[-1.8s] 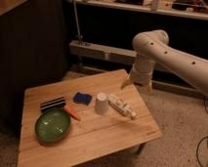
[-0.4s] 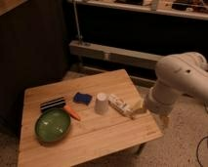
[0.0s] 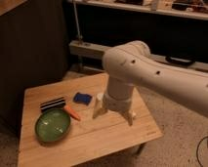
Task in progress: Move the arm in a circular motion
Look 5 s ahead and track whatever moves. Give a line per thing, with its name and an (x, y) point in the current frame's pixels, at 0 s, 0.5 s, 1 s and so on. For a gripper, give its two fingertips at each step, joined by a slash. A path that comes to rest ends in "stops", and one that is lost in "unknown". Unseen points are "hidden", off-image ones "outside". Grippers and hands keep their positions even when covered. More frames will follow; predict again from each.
robot's right gripper: (122, 122)/(89, 118) (92, 106)/(59, 109) (81, 83)/(52, 89) (88, 74)/(62, 79) (100, 75)/(75, 78) (110, 77)/(86, 78) (120, 81)/(96, 80) (129, 85)/(105, 83) (141, 92)/(116, 87) (167, 111)/(138, 101) (174, 127)/(142, 116)

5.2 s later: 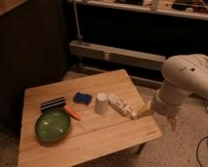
robot's right gripper: (166, 128)/(134, 119) (127, 127)/(95, 124) (94, 130)/(56, 132) (74, 121)/(27, 125) (79, 110)/(37, 113) (79, 110)/(37, 113) (80, 108)/(40, 111) (89, 99)/(56, 99) (103, 89)/(77, 87) (119, 85)/(98, 81) (143, 88)/(121, 82)

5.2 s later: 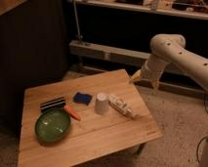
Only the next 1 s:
robot's right gripper: (154, 91)/(131, 84) (164, 111)/(136, 100) (163, 142)/(133, 124)

